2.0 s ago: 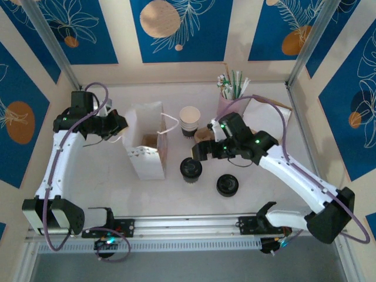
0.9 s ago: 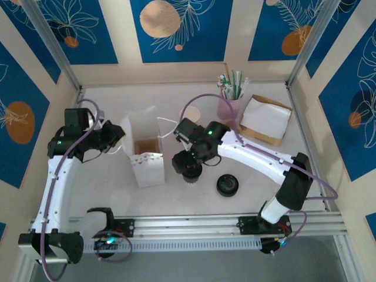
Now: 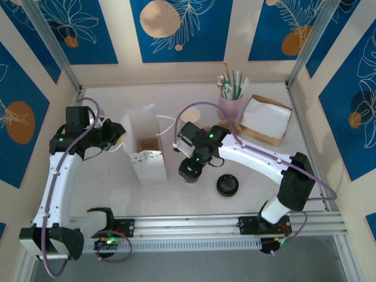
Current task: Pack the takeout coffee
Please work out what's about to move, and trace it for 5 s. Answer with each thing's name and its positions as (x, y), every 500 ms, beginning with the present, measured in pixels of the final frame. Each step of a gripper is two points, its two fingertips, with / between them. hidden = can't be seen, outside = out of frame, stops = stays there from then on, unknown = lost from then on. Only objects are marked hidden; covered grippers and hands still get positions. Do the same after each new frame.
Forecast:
black lidded coffee cup: (191, 170) (191, 170) (191, 170) (191, 170) (191, 170) (193, 171) (194, 169) (204, 164) (200, 138) (193, 120) (183, 113)
robot's left gripper: (124, 132)/(125, 131) (124, 132)/(125, 131) (124, 132)/(125, 131) (124, 132)/(125, 131) (124, 132)/(125, 131) (124, 133)/(125, 131) (120, 134)/(128, 124) (110, 127)/(124, 112) (93, 121)/(108, 106) (93, 124)/(99, 106) (109, 159)/(116, 143)
robot's right gripper: (186, 174)/(198, 159) (184, 174)/(196, 160) (184, 174)/(196, 159) (183, 173)/(196, 158) (185, 172)/(197, 159) (185, 172)/(196, 161) (188, 169)/(199, 159) (200, 163)/(213, 156) (207, 138)/(219, 133) (201, 117)/(212, 117) (196, 103)/(205, 107)

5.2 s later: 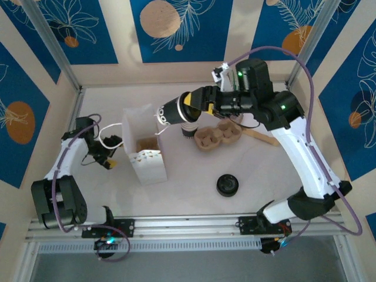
black lidded coffee cup: (179, 110) (161, 119) (167, 132) (166, 138) (167, 140) (168, 140) (177, 133) (175, 150) (173, 166) (177, 173) (182, 157)
patterned paper bag with handles: (145, 144) (157, 150) (159, 152) (158, 152) (157, 152) (160, 152) (171, 157) (168, 161) (165, 166) (164, 170) (167, 160)
robot's left gripper: (117, 162)/(126, 147) (132, 174)/(144, 162) (128, 180)/(142, 168) (99, 158)/(111, 146) (119, 131)/(128, 120) (133, 149)/(143, 140) (128, 163)/(139, 152) (122, 140)/(130, 127) (123, 137)/(132, 123) (123, 137)/(132, 124) (122, 129)/(131, 116)
robot's right gripper: (188, 102)/(198, 107) (163, 111)/(177, 112) (164, 125)/(180, 123) (162, 135)/(177, 130) (162, 135)/(177, 129) (162, 136)/(177, 130) (172, 128)/(186, 123) (163, 137)/(176, 130) (168, 165)/(180, 153) (170, 175)/(181, 161) (176, 159)/(187, 147)

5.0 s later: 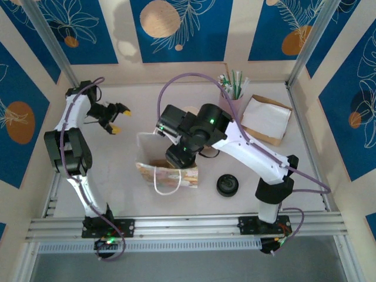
black lidded coffee cup: (182, 157) (181, 150) (177, 151) (174, 151) (172, 152) (174, 156) (176, 160) (182, 164) (184, 168) (186, 171) (187, 173)
patterned paper bag with handles: (167, 160) (169, 160) (165, 160) (164, 159) (164, 159) (164, 159) (168, 160) (173, 164) (175, 166) (176, 168) (177, 169)
robot's left gripper: (122, 130)/(131, 117) (130, 126)/(138, 112) (117, 161)/(129, 148) (116, 179)/(127, 167) (118, 177)/(129, 166) (130, 188)/(135, 183) (136, 164)/(140, 160) (135, 158)/(139, 154) (133, 159)/(137, 155) stops
robot's right gripper: (176, 159)/(187, 147) (174, 151)/(186, 140) (169, 154)/(182, 144) (168, 148)/(182, 139) (165, 151)/(177, 141) (167, 157)/(178, 146) (167, 160)/(178, 149) (173, 164)/(185, 154) (178, 171)/(190, 161) (178, 171)/(190, 162) (180, 174)/(192, 165)

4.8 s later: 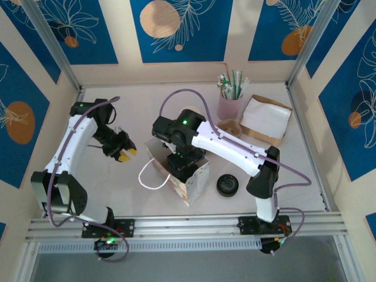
robot's left gripper: (130, 159)/(135, 155) (129, 157)/(135, 152) (121, 157)/(137, 146) (114, 156)/(134, 142) (111, 155)/(131, 141) (111, 155)/(130, 141) (110, 155)/(130, 141) (109, 155)/(129, 140) (107, 155)/(127, 140) stops

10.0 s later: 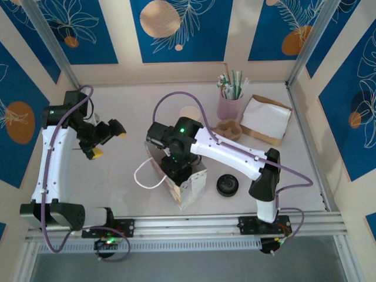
robot's right gripper: (173, 173)/(185, 163) (175, 172)/(187, 162) (175, 173)/(186, 163) (175, 173)/(186, 163) (174, 174)/(187, 162) (173, 175)/(188, 162) (173, 175)/(188, 161) (173, 175)/(188, 161) (171, 173)/(187, 159) (168, 173)/(186, 157) (167, 170)/(186, 153)

